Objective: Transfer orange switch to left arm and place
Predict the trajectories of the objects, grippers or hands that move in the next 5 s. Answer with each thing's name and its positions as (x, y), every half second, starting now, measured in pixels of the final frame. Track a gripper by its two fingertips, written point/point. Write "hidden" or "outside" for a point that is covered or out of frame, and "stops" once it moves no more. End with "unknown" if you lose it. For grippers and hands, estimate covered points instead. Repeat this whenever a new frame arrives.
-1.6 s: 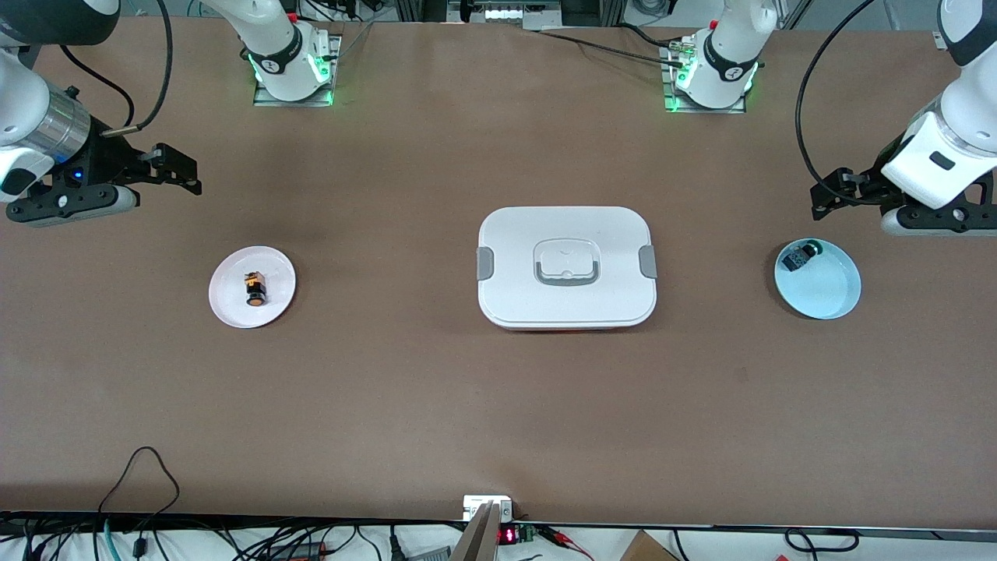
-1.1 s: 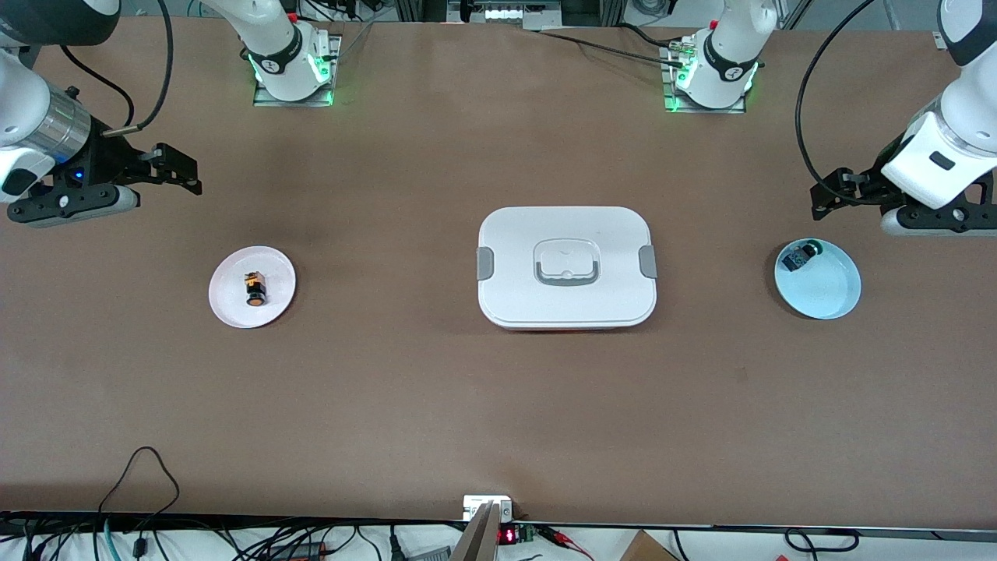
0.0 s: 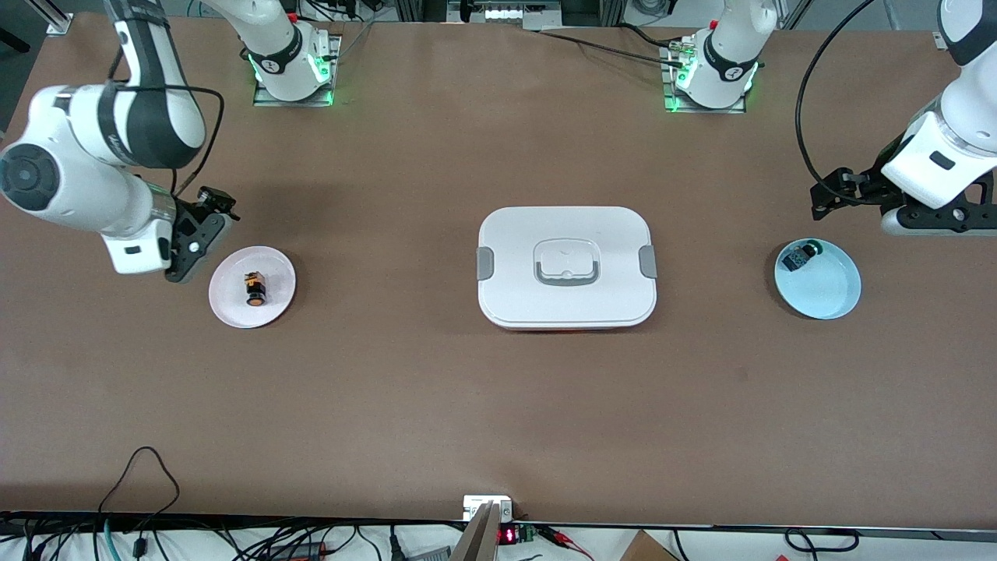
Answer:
robot's right gripper: (203, 257)/(233, 219) (229, 291)/(236, 248) (244, 302)/(237, 262) (249, 302)/(240, 264) (252, 304)/(245, 266) (254, 305)/(248, 267) stops

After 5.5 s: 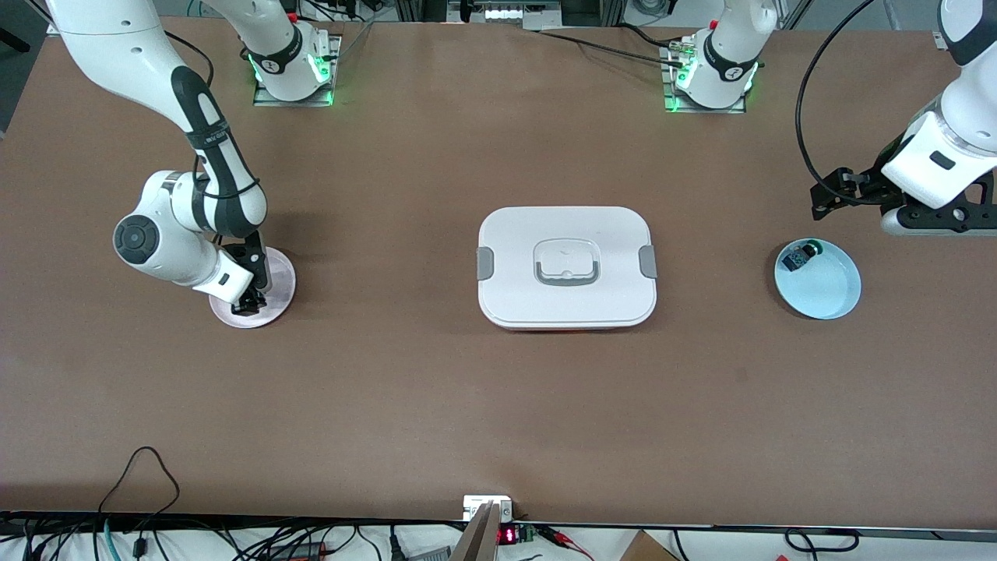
orange and black switch: (254, 288) (298, 278) (371, 257) (437, 240) (488, 230) (534, 222) (576, 215) stops
robot's left gripper: (815, 215)/(878, 215) (816, 215)/(878, 215) (816, 215)/(878, 215) (816, 215)/(878, 215) (814, 214)/(876, 214) (768, 185)/(804, 188) (743, 195)/(744, 190) (662, 226)/(658, 215) (605, 211)/(600, 202) (565, 210)/(561, 204) (565, 212)/(563, 209)
robot's right gripper: (261, 304)/(256, 274) (302, 296)/(296, 263) (387, 275)/(384, 236) (446, 259)/(444, 216) (516, 248)/(518, 202) (578, 232)/(588, 183) (581, 238)/(591, 190) stops

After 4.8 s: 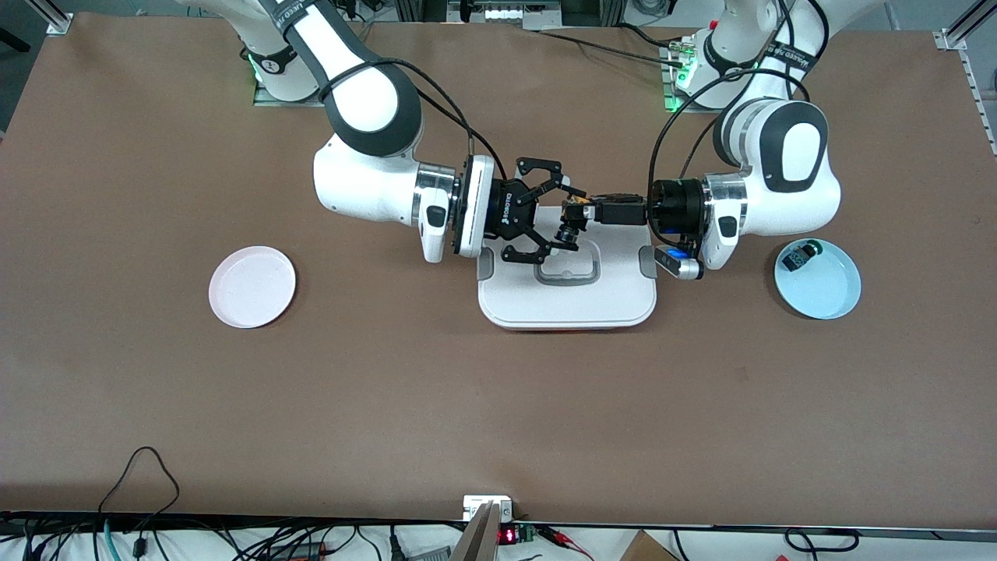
orange and black switch: (572, 220) (572, 220) (575, 223) (603, 211) (671, 207) (739, 213) (805, 262) (843, 287) (836, 297) (826, 294) (826, 291)
robot's left gripper: (566, 212)/(563, 209) (565, 212)/(563, 209) (568, 215)/(566, 213) (595, 197)/(600, 200) (666, 190)/(676, 200) (745, 199)/(755, 213) (824, 242)/(832, 260) (854, 280)/(859, 296) (836, 290)/(840, 305) (825, 287)/(828, 302) (832, 269)/(840, 307)
robot's right gripper: (578, 244)/(588, 196) (578, 245)/(588, 196) (548, 271)/(561, 208) (463, 284)/(462, 218) (357, 270)/(344, 207) (274, 239)/(264, 173) (198, 206)/(208, 143) (149, 206)/(177, 150) (137, 214)/(189, 174) (118, 250)/(175, 219) (140, 219)/(196, 200)

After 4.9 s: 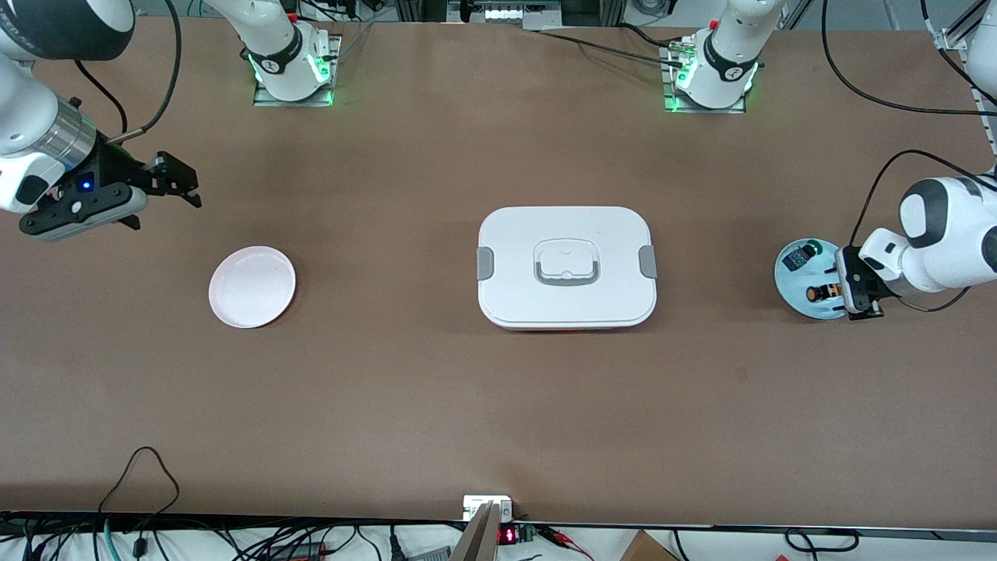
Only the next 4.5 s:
robot's left gripper: (828, 273)/(836, 307) (861, 249)/(871, 292) (868, 220)/(894, 260) (834, 188)/(877, 215) (792, 185)/(846, 198) (789, 200)/(850, 204) (826, 223)/(888, 224) (829, 250)/(891, 250) (823, 237)/(885, 236) (825, 212)/(885, 210)
robot's right gripper: (139, 224)/(196, 204) (127, 213)/(186, 197) (111, 210)/(173, 195) (110, 222)/(173, 208) (108, 216)/(170, 203) (115, 207)/(177, 193) stops

